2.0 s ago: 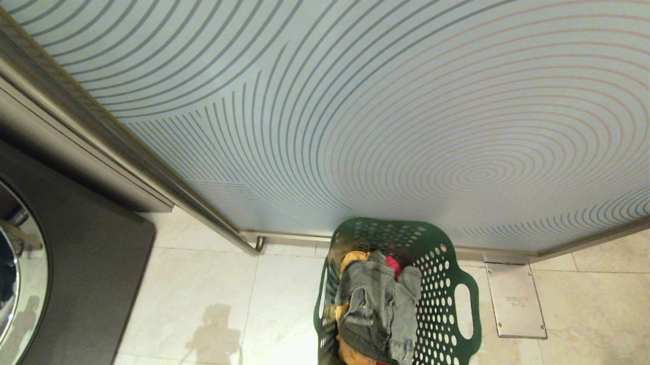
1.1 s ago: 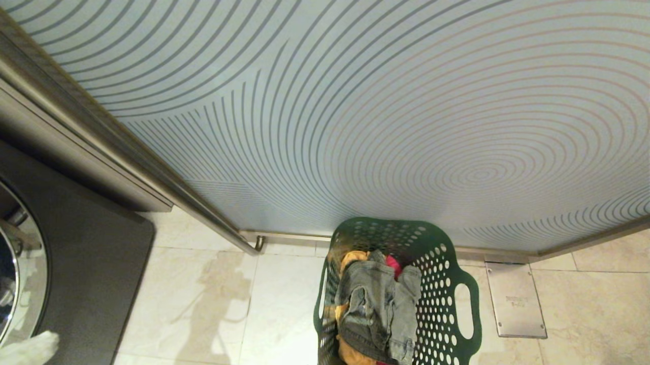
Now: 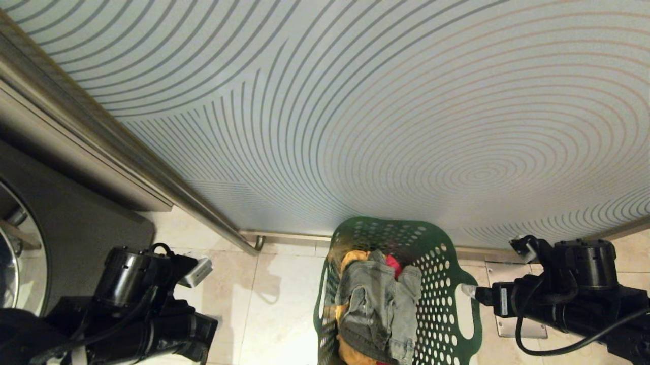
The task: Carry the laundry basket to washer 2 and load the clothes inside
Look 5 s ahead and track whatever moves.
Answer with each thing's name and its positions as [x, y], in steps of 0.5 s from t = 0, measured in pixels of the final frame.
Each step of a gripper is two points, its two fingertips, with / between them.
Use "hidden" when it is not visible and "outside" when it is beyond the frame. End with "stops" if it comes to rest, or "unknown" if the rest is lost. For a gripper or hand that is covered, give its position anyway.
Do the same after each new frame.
robot's left gripper: [219, 322]/[220, 323] [223, 326]/[225, 327] [250, 331]/[251, 332] [250, 329]/[276, 346] [258, 324]/[298, 345] [272, 319]/[314, 337] [272, 324]/[314, 341] [280, 328]/[322, 345] [282, 329]/[324, 347] [285, 330]/[327, 347] [307, 318]/[348, 332]
robot's right gripper: [465, 286]/[503, 284] [447, 292]/[488, 292] [433, 297]/[475, 297] [450, 325]/[495, 324] [466, 338]/[515, 338] [459, 314]/[507, 317] [436, 290]/[476, 292] [430, 287]/[470, 290] [417, 281]/[456, 286] [411, 284]/[449, 290] [410, 291]/[449, 295]

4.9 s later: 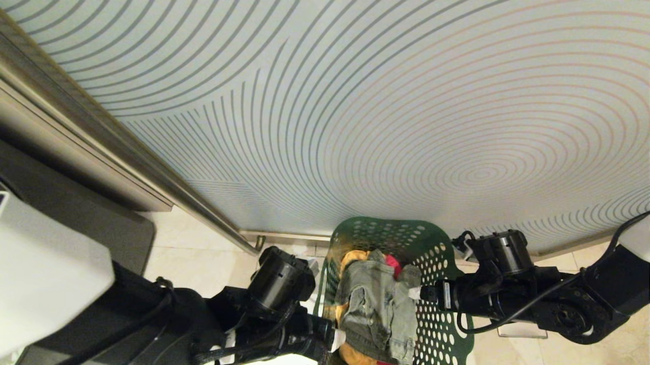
green perforated laundry basket with clothes: [391, 304] [392, 304] [393, 304] [393, 304] [393, 304] [396, 305] [399, 305] [401, 303] stops
robot's left gripper: [303, 322]/[345, 337] [321, 301]/[361, 311] [333, 310]/[373, 319] [338, 309]/[376, 318] [341, 313]/[375, 320] [357, 317]/[363, 319] [367, 315]/[373, 317] [366, 323]/[373, 326] [355, 328]/[363, 330] [355, 333]/[363, 336] [361, 341]/[369, 344]
robot's right gripper: [410, 291]/[449, 295] [411, 293]/[450, 298] [413, 296]/[452, 301] [412, 297]/[451, 301] [415, 297]/[449, 301] [435, 304]/[437, 304] [440, 300]/[443, 300] [451, 297]/[454, 297] [459, 295]/[462, 295] stops

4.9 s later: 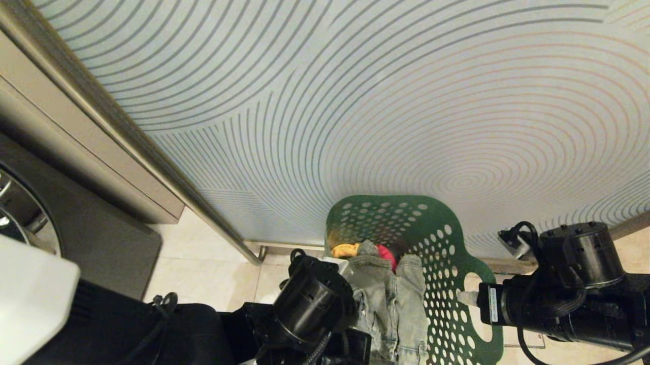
green perforated laundry basket with clothes: [403, 303] [408, 307] [413, 310] [416, 314] [418, 320] [420, 322] [421, 322] stops
robot's left gripper: [359, 339]/[367, 342] [366, 345]/[375, 349] [373, 352]/[378, 355] [372, 354]/[377, 357] [372, 354]/[378, 357] [381, 360]/[386, 363] [383, 362]/outside stops
robot's right gripper: [460, 292]/[463, 293] [466, 293]/[470, 293] [468, 291]/[472, 291] [468, 290]/[472, 291] [467, 290]/[471, 290] [466, 286]/[469, 287] [468, 288]/[471, 288] [471, 292]/[475, 292] stops

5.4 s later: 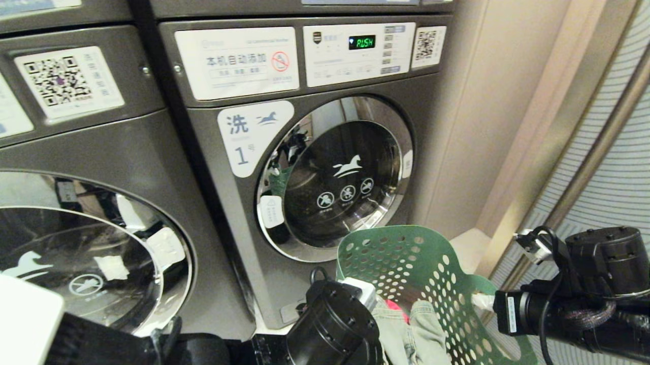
green perforated laundry basket with clothes: [426, 325] [426, 326] [426, 327] [425, 327] [426, 329] [429, 328] [434, 325] [443, 314] [448, 312] [453, 311] [455, 313]
robot's left gripper: outside outside outside [377, 364]/outside outside [379, 364]/outside [392, 341]/[398, 344] [419, 313]/[424, 316] [420, 297]/[425, 298] [426, 292]/[431, 294] [427, 292]/[431, 294]
robot's right gripper: [474, 294]/[477, 294] [475, 296]/[478, 296] [475, 296]/[478, 296] [475, 297]/[479, 297] [475, 298]/[479, 298] [475, 298]/[479, 298] [481, 292]/[485, 292] [479, 265]/[483, 264] [478, 258]/[482, 258] stops

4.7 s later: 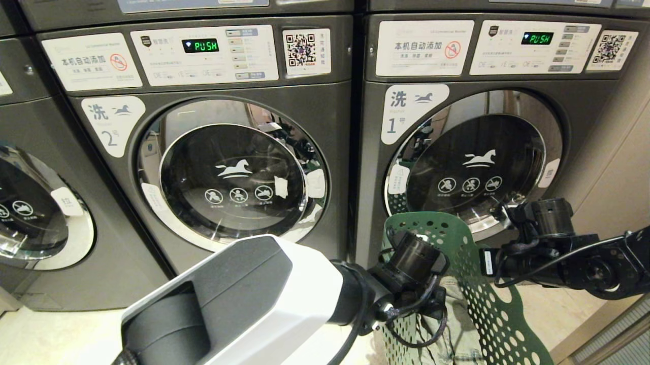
green perforated laundry basket with clothes: [455, 311] [455, 313] [455, 313] [454, 310] [451, 305] [449, 300] [449, 297] [446, 296] stops
robot's left gripper: [428, 291]/[432, 292] [427, 293]/[431, 295] [427, 294]/[431, 295] [428, 295]/[432, 297] [431, 296]/[435, 297] [432, 296]/[436, 297] [430, 298]/[434, 299] [425, 299]/[430, 300] [403, 302]/[433, 313] [381, 295]/[419, 307] [371, 277]/[408, 286]
robot's right gripper: [481, 257]/[485, 257] [481, 259]/[484, 259] [481, 259]/[484, 259] [480, 255]/[483, 255] [480, 259]/[484, 259] [480, 259]/[483, 259] [482, 260]/[485, 260] [482, 260]/[485, 260] [484, 263]/[487, 263] [483, 271]/[486, 271] [478, 266]/[481, 266]

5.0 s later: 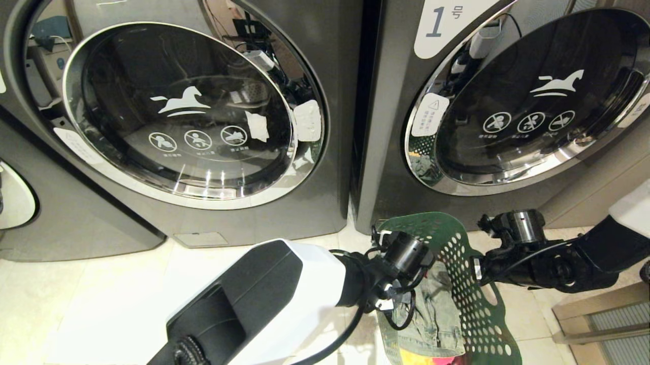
robot's left gripper: [371, 277]/[408, 286] [368, 275]/[404, 283] [370, 269]/[407, 278] [365, 256]/[405, 263] [345, 250]/[388, 251] [302, 241]/[332, 240] [260, 248]/[262, 248] [69, 292]/[72, 291] outside outside outside
robot's right gripper: [478, 266]/[481, 266] [482, 259]/[485, 259] [473, 260]/[494, 262] [475, 262]/[514, 264] [496, 283]/[547, 281] [493, 307]/[520, 301] [525, 296]/[528, 295] [627, 333]/[630, 333] outside outside outside

